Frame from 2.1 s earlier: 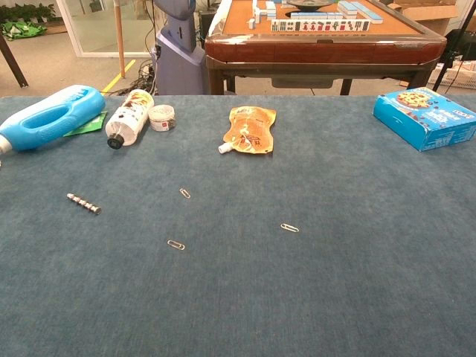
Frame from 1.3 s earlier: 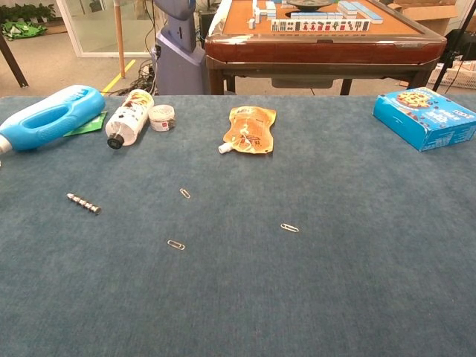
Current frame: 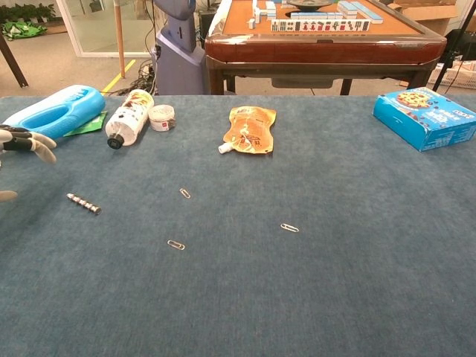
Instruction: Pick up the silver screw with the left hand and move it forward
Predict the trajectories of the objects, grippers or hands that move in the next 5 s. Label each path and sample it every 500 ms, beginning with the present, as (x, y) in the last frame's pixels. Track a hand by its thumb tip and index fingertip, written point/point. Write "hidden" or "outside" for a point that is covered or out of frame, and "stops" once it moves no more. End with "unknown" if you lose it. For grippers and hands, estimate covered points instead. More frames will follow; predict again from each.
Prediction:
silver screw: (84, 204) (84, 204) (84, 204) (84, 204) (84, 204) (84, 204) (84, 204) (84, 204) (85, 202) (82, 201) (76, 195)
left robot hand: (16, 195)/(54, 162) (38, 196)/(69, 173) (51, 199)/(78, 179) (57, 199)/(77, 184) (65, 201)/(83, 188) (68, 201)/(82, 192) (70, 200)/(78, 193) (70, 200)/(77, 195) (71, 202)/(75, 196) (68, 199)/(72, 193) (61, 191)/(65, 185)

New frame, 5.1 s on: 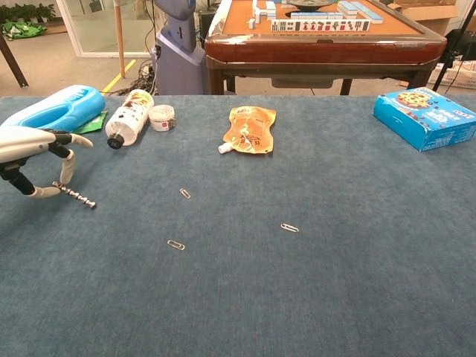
silver screw: (74, 194) (70, 187) (79, 177) (107, 173) (147, 178) (167, 179) (179, 181) (187, 181) (183, 172) (172, 153) (169, 168)
silver paper clip: (185, 193) (185, 193) (185, 193) (185, 193) (185, 193) (185, 193) (185, 193) (185, 193) (189, 187) (183, 174) (172, 176)
left robot hand: (59, 190)/(64, 184) (55, 180)/(59, 174) (65, 171)/(69, 165) (95, 166)/(98, 161) (137, 170)/(140, 165) (160, 172)/(162, 167) (173, 173)/(175, 167) (180, 173)/(182, 168) (176, 164)/(178, 159) (162, 141)/(171, 130) (135, 129)/(168, 94)

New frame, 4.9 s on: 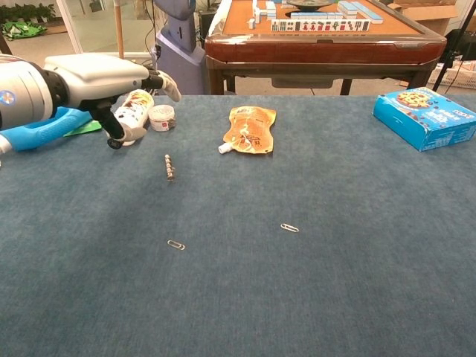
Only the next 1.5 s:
left robot hand: (146, 132)/(178, 100) (92, 116)/(127, 68) outside outside

